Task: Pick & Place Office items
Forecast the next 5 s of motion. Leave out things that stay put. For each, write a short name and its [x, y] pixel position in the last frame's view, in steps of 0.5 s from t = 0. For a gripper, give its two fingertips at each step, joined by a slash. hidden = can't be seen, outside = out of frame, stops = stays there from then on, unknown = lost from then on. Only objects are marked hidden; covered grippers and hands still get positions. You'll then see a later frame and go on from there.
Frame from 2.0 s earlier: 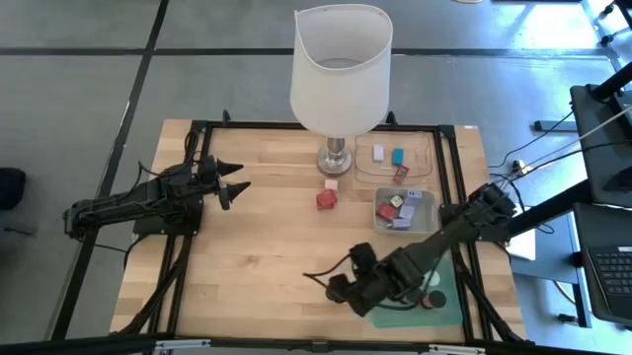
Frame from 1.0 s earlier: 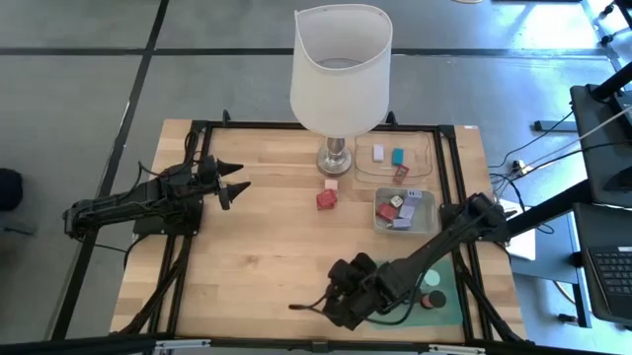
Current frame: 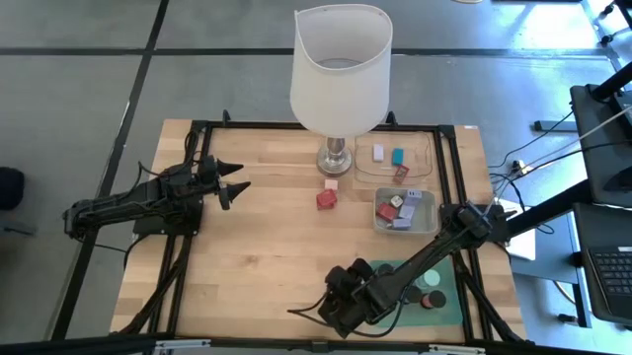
robot's right gripper: [325, 292]/[336, 278] [330, 290]/[338, 279] [355, 289]/[365, 280] [385, 294]/[398, 288] [385, 294]/[396, 288] [379, 294]/[391, 287] [375, 290]/[390, 281] [373, 277]/[396, 267] [352, 238]/[378, 243] [327, 206]/[347, 224] [325, 192]/[338, 215]

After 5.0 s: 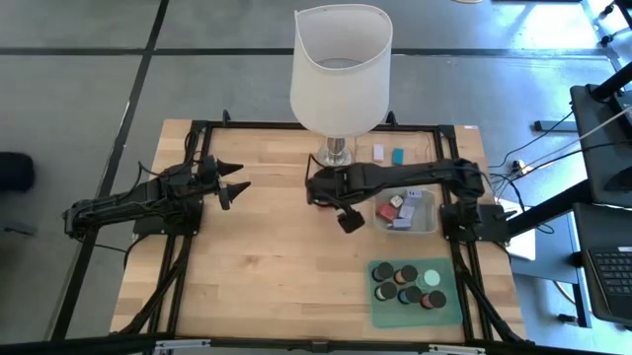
red eraser: hidden [327, 197] [327, 197] [327, 197] [325, 196] [330, 193] hidden [382, 207] stops
robot's right gripper: [325, 192]/[338, 215] [322, 184]/[333, 205] [320, 189]/[333, 207] [321, 191]/[331, 206] [323, 192]/[330, 201] [344, 185]/[351, 197] [378, 207]/[380, 221] [392, 200]/[396, 214] [385, 202]/[389, 215] stops

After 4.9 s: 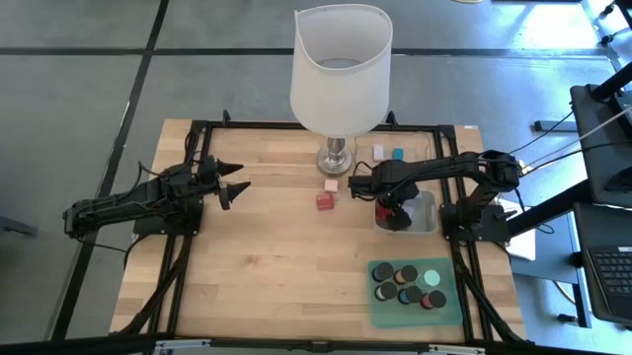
robot's right gripper: [385, 202]/[392, 217] [371, 189]/[383, 211] [336, 179]/[345, 201] [324, 190]/[332, 211] [320, 193]/[328, 214] [321, 198]/[328, 212] [322, 191]/[329, 202] [372, 181]/[376, 196] [396, 199]/[400, 213] [410, 203]/[416, 217] [401, 206]/[406, 219]

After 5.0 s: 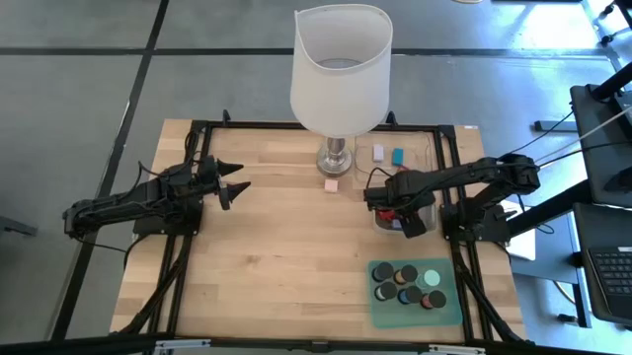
robot's right gripper: [401, 206]/[406, 219] [397, 204]/[404, 218] [389, 199]/[400, 220] [365, 175]/[375, 199] [335, 173]/[341, 196] [330, 172]/[334, 195] [330, 174]/[334, 196] [330, 176]/[334, 196] [331, 180]/[336, 194] [330, 184]/[334, 196] [325, 187]/[330, 199]

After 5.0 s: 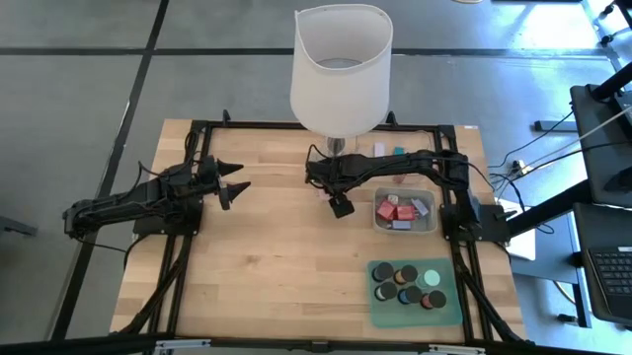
pale pink eraser: [324, 193] [307, 188] [302, 187] [302, 187] [302, 187] [302, 187] [302, 187] [302, 187] [302, 187] hidden hidden
robot's left gripper: [244, 167]/[251, 183] [244, 167]/[251, 183] [244, 167]/[251, 183] [244, 167]/[251, 183] [244, 167]/[251, 183] [239, 159]/[248, 171] [263, 165]/[271, 176] [291, 183]/[298, 200] [302, 181]/[314, 193] [298, 178]/[316, 184] [292, 187]/[311, 190]
robot's right gripper: [325, 187]/[330, 199] [325, 198]/[329, 206] [318, 201]/[322, 208] [309, 195]/[323, 207] [309, 205]/[327, 209] [332, 190]/[351, 193] [334, 192]/[352, 192] [334, 193]/[353, 193] [337, 197]/[356, 196] [347, 207]/[366, 201] [349, 209]/[367, 201]

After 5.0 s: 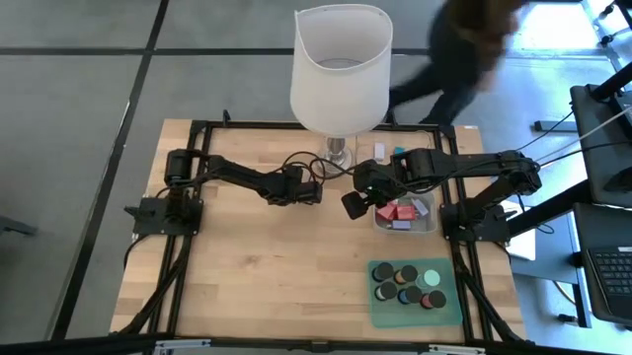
robot's left gripper: [292, 187]/[311, 190] [295, 187]/[307, 189] [303, 189]/[313, 193] [306, 188]/[313, 199] [306, 185]/[314, 197] [307, 180]/[315, 192] [311, 180]/[319, 192] [312, 179]/[320, 192] [313, 180]/[321, 193] [312, 180]/[324, 200] [290, 180]/[303, 198]
robot's right gripper: [349, 209]/[367, 201] [350, 210]/[367, 201] [344, 209]/[361, 201] [335, 205]/[350, 195] [324, 184]/[340, 176] [314, 188]/[330, 182] [307, 195]/[322, 186] [312, 190]/[320, 185] [313, 187]/[319, 184] [326, 190]/[332, 187] [365, 224]/[371, 219]

